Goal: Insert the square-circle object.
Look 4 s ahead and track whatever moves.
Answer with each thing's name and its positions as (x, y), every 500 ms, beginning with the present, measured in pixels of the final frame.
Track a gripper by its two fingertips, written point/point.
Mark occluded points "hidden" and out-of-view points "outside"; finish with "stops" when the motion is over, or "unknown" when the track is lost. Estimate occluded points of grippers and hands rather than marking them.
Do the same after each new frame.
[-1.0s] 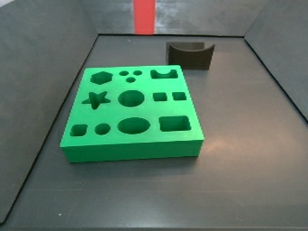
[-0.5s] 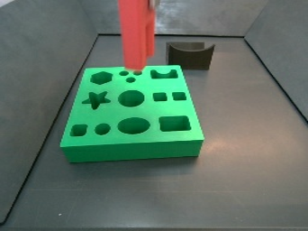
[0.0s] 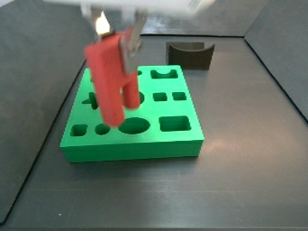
red square-circle peg: (114, 76) (107, 88) (83, 96) (81, 100) (84, 100) (86, 101) (86, 101) (78, 106) (86, 114)
robot gripper: (130, 72)/(112, 65) (121, 87)/(108, 78) (91, 98)/(89, 89) (84, 106)/(86, 96) (87, 106)/(89, 96) (87, 107)/(90, 97) (87, 107)/(90, 97) (79, 112)/(82, 101) (89, 120)/(91, 109)

